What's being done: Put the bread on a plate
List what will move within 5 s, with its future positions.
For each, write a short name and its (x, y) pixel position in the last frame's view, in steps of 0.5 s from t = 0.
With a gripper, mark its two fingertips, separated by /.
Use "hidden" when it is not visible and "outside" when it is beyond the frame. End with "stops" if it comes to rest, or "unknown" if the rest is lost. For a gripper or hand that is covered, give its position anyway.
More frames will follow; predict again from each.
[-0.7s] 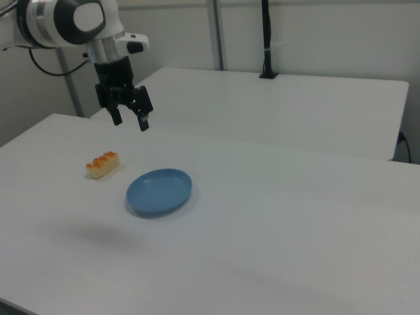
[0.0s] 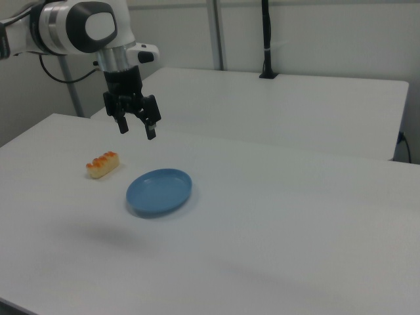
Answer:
bread roll: (103, 165) (103, 165) (103, 165) (103, 165) (103, 164) (104, 164) (124, 166) (144, 168) (149, 178) (154, 188) (154, 188)
gripper: (151, 138)/(126, 133) (147, 138)/(123, 130) (123, 147)/(104, 139) (113, 162)/(97, 152) (107, 169)/(92, 158) (106, 169)/(99, 165) (114, 147)/(111, 146) (145, 173)/(142, 172) (153, 191)/(147, 189) (166, 161)/(149, 154) (192, 143)/(169, 136)

